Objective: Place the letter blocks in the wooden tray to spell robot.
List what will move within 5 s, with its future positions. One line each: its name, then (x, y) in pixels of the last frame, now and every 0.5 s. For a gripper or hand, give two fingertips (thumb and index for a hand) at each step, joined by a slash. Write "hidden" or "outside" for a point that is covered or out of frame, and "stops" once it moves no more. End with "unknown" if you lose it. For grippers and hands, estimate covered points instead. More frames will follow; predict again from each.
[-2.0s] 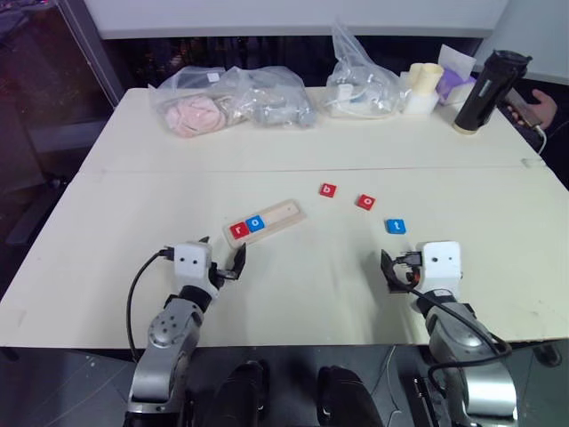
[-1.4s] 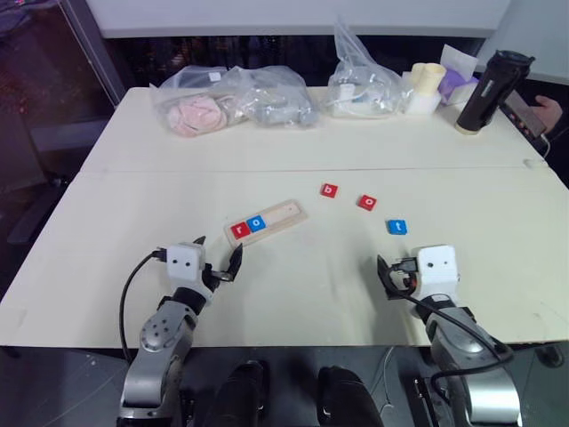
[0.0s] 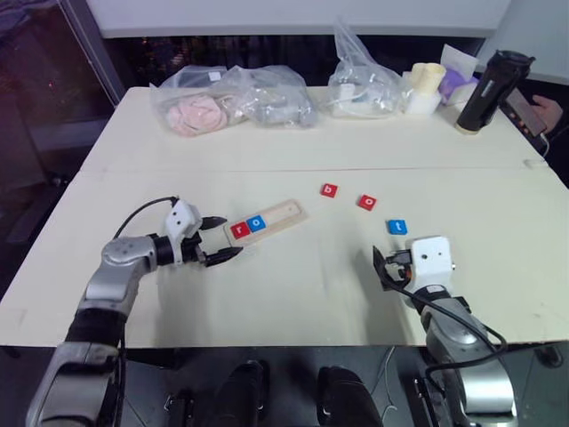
wooden tray: (265, 223) (265, 223) (266, 223) (268, 225) (282, 243) (304, 270) (322, 293) (316, 293) (313, 293) (311, 292) (309, 292)
red letter r block: (239, 230) (239, 230) (240, 230) (241, 231) (253, 246) (271, 270) (285, 288) (280, 289) (278, 290) (275, 290) (272, 290)
blue letter o block: (255, 223) (255, 223) (256, 223) (258, 225) (271, 242) (291, 267) (308, 288) (302, 288) (300, 288) (298, 288) (295, 288)
blue letter t block: (396, 226) (396, 226) (396, 226) (396, 226) (396, 226) (396, 226) (396, 226) (389, 224) (386, 224) (384, 223) (382, 222)
smartphone with white cable: (524, 111) (524, 111) (524, 111) (523, 113) (523, 113) (523, 113) (521, 111) (514, 107) (510, 105) (507, 103) (503, 101)
left gripper: (228, 220)/(244, 248) (234, 220)/(245, 249) (235, 220)/(247, 248) (237, 223)/(248, 248) (250, 236)/(257, 264) (270, 257)/(273, 290) (285, 274)/(284, 311) (260, 276)/(259, 317) (240, 273)/(241, 314) (240, 248)/(249, 288) (239, 223)/(256, 261)
right gripper: (373, 246)/(416, 242) (373, 246)/(415, 243) (373, 244)/(415, 241) (373, 242)/(415, 240) (373, 243)/(415, 240) (374, 246)/(416, 242) (374, 246)/(416, 244) (375, 240)/(418, 236) (367, 226)/(410, 223) (333, 206)/(373, 203) (298, 186)/(337, 184)
human hand: (533, 96)/(512, 113) (533, 104)/(511, 113) (533, 100)/(511, 114) (531, 101)/(509, 115) (531, 101)/(509, 115) (532, 99)/(509, 115) (530, 97)/(507, 114) (522, 99)/(501, 111) (515, 98)/(498, 109) (514, 97)/(496, 108) (513, 96)/(494, 106)

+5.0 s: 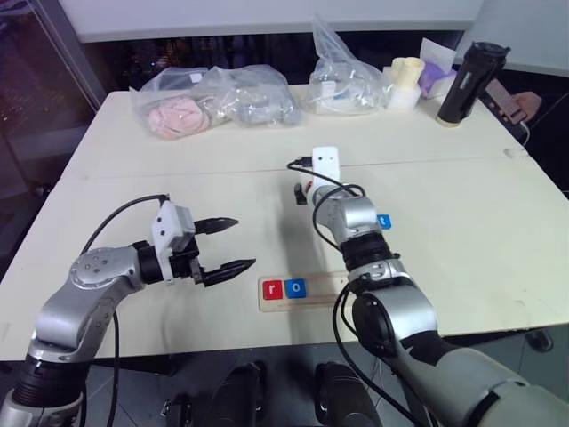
red letter b block: hidden hidden hidden (402, 231) (403, 276) (403, 276) (410, 280) (404, 279) (363, 279) (330, 289) (326, 285)
red letter o block: hidden (351, 198) (353, 199) (355, 199) (355, 199) (355, 199) (364, 202) stops
blue letter t block: (381, 222) (379, 220) (381, 221) (383, 222) (383, 222) (384, 223) (392, 226) stops
smartphone with white cable: (503, 101) (500, 99) (503, 102) (507, 104) (507, 104) (506, 107) (517, 111) stops
left gripper: (239, 222)/(256, 260) (241, 221)/(259, 260) (250, 229)/(266, 269) (258, 236)/(272, 277) (265, 233)/(276, 275) (263, 232)/(275, 274) (260, 232)/(272, 274) (260, 231)/(272, 272) (260, 233)/(272, 275) stops
right gripper: (296, 185)/(334, 182) (302, 193)/(336, 189) (350, 213)/(375, 206) (395, 234)/(411, 225) (393, 278)/(413, 268) (401, 285)/(411, 247) (403, 293)/(407, 254) (400, 289)/(403, 266) (360, 289)/(360, 269) (329, 300)/(325, 278) (324, 296)/(322, 275)
human hand: (513, 96)/(493, 106) (508, 93)/(490, 104) (510, 93)/(493, 106) (511, 93)/(495, 108) (510, 95)/(495, 108) (512, 103)/(498, 113) (525, 108)/(508, 117) (517, 108)/(501, 116) (519, 105)/(502, 115) stops

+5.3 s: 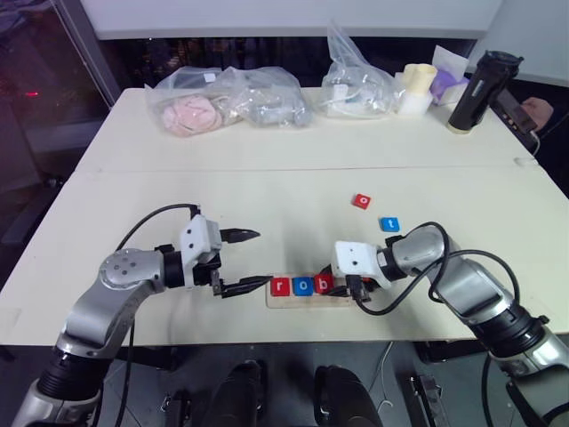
red letter r block: (280, 286) (281, 295) (281, 295) (281, 295) (281, 295) (280, 295) (279, 295) (274, 295) stops
red letter b block: (324, 283) (324, 291) (324, 290) (324, 294) (324, 294) (323, 294) (322, 295) (317, 294) stops
red letter o block: (361, 201) (361, 201) (361, 201) (361, 201) (361, 201) (360, 201) (359, 200) (353, 199) hidden hidden (381, 193)
smartphone with white cable: (515, 110) (515, 111) (514, 111) (513, 110) (514, 110) (514, 110) (514, 109) (503, 105) (497, 103) (496, 103) (501, 105)
left gripper: (260, 234)/(274, 277) (262, 233)/(275, 275) (264, 230)/(277, 273) (264, 230)/(277, 273) (266, 230)/(279, 273) (267, 230)/(280, 273) (267, 230)/(281, 273) (268, 230)/(282, 272) (268, 230)/(282, 272) (268, 230)/(283, 271) (273, 231)/(287, 273)
right gripper: (322, 294)/(320, 273) (322, 290)/(318, 249) (326, 273)/(325, 234) (321, 286)/(318, 245) (321, 281)/(320, 240) (327, 242)/(345, 214) (333, 203)/(369, 188) (337, 197)/(375, 192) (339, 197)/(369, 195) (345, 197)/(364, 197) (372, 197)/(391, 191)
human hand: (523, 103)/(504, 115) (522, 104)/(504, 115) (520, 104)/(504, 116) (520, 105)/(503, 116) (518, 103)/(503, 115) (520, 100)/(503, 114) (522, 96)/(502, 114) (511, 91)/(492, 110) (505, 90)/(487, 109) (504, 90)/(486, 109) (509, 91)/(491, 110)

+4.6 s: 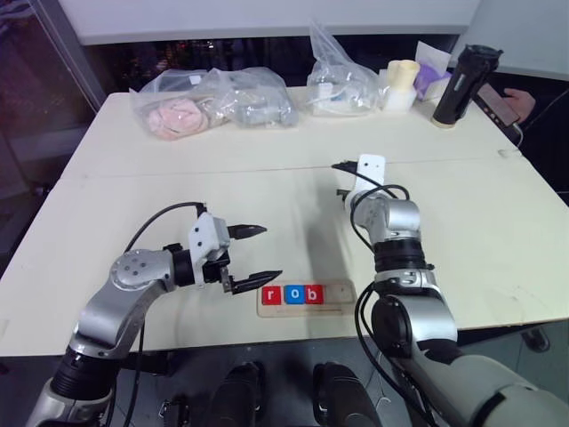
red letter o block: hidden (384, 207) (394, 265) (391, 271) (395, 273) (393, 279) (369, 289) (352, 296) (348, 295) stops
smartphone with white cable: (497, 103) (501, 105) (502, 105) (504, 106) (507, 108) (513, 111) stops
right gripper: (345, 197)/(364, 197) (374, 210)/(394, 205) (384, 266)/(404, 255) (377, 279)/(397, 248) (390, 296)/(392, 260) (383, 288)/(385, 268) (362, 300)/(360, 277) (347, 307)/(343, 285) (340, 308)/(339, 282) (337, 319)/(336, 274) (344, 313)/(345, 271)
human hand: (505, 90)/(487, 109) (509, 91)/(491, 110) (509, 91)/(491, 110) (512, 91)/(494, 111) (514, 95)/(497, 113) (520, 105)/(503, 116) (522, 107)/(505, 116) (518, 106)/(502, 116) stops

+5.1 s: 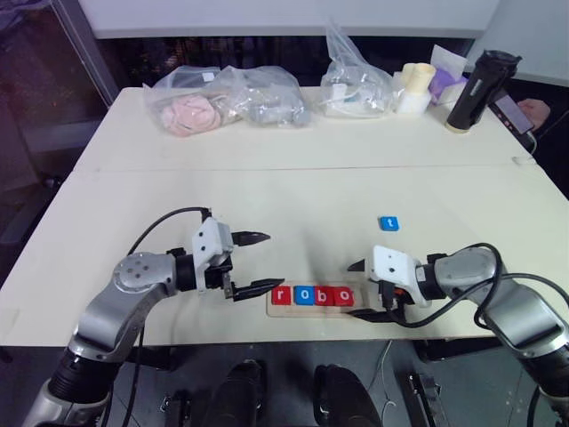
blue letter t block: (389, 223) (389, 223) (389, 223) (389, 223) (387, 222) (386, 222) (399, 269) (403, 280) (403, 282) (399, 282) (389, 286)
right gripper: (346, 312)/(347, 270) (341, 307)/(345, 266) (345, 287)/(355, 248) (361, 251)/(383, 222) (376, 228)/(411, 211) (378, 224)/(397, 218) (390, 271)/(409, 264) (388, 290)/(410, 271) (390, 302)/(407, 265) (398, 302)/(403, 265) (387, 301)/(390, 271)

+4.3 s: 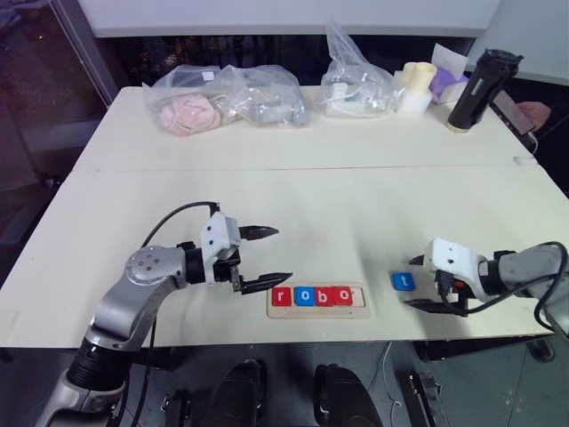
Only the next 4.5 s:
blue letter t block: (403, 281) (393, 284) (382, 287) (373, 291) (365, 296) (359, 296) (357, 293) (355, 288) (355, 287) (353, 284)
right gripper: (403, 302)/(408, 262) (391, 302)/(395, 268) (380, 301)/(383, 275) (370, 302)/(371, 281) (363, 307)/(363, 285) (358, 307)/(358, 285) (355, 312)/(353, 281) (353, 318)/(349, 277) (354, 306)/(354, 264) (355, 293)/(357, 252)

